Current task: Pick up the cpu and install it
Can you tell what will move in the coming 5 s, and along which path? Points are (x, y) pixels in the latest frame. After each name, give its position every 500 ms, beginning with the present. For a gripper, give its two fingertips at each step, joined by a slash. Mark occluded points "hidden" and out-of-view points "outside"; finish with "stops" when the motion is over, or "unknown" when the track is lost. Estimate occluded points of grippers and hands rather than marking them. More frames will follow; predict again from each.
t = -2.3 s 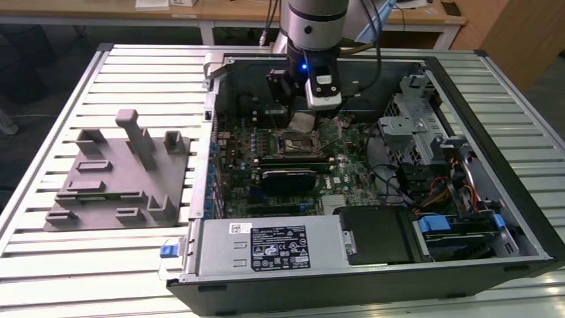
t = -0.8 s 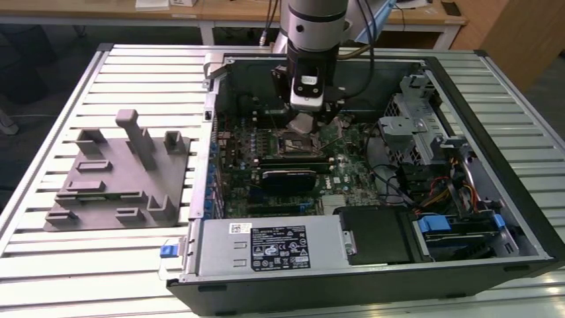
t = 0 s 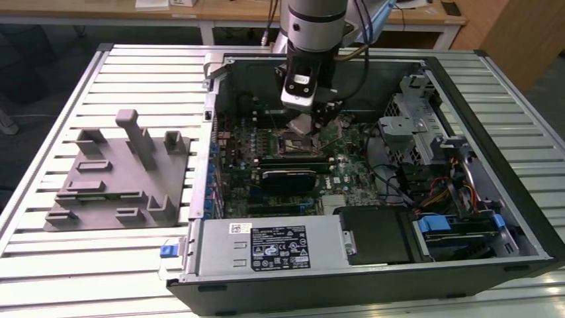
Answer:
gripper: (314, 132)/(297, 120) (313, 133)/(298, 120) (313, 134)/(299, 120) (312, 136)/(300, 120) (311, 137)/(301, 121) (310, 138)/(302, 122) (309, 140)/(302, 123) stops

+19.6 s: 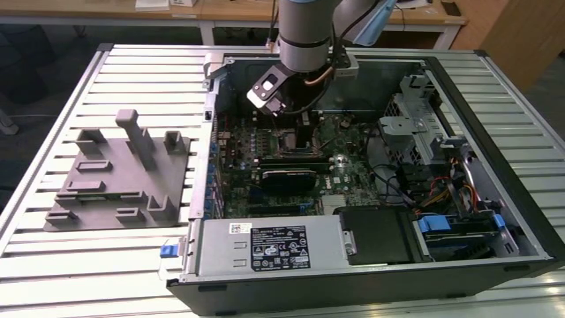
gripper: (301, 147)/(298, 128) (301, 145)/(298, 126) (301, 145)/(298, 126) (300, 142)/(298, 130) (300, 139)/(299, 133) (299, 136)/(299, 136) (299, 136)/(299, 136) (299, 136)/(299, 135) (300, 133)/(300, 133) (300, 130)/(300, 130) (301, 127)/(301, 127)

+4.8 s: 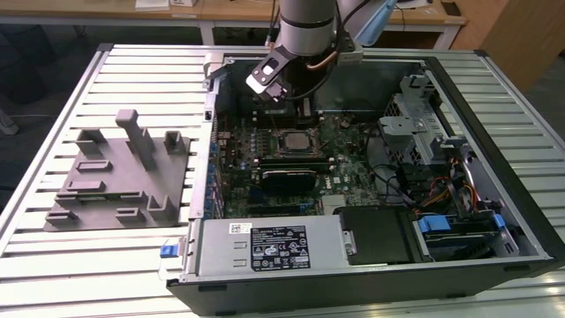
gripper: (301, 129)/(301, 128) (301, 125)/(301, 125) (301, 124)/(301, 124) (301, 124)/(301, 124) (301, 124)/(301, 123) (302, 122)/(302, 121) (302, 120)/(302, 119) (302, 119)/(302, 119) (305, 119)/(305, 119) (310, 119)/(310, 119) (315, 119)/(315, 119)

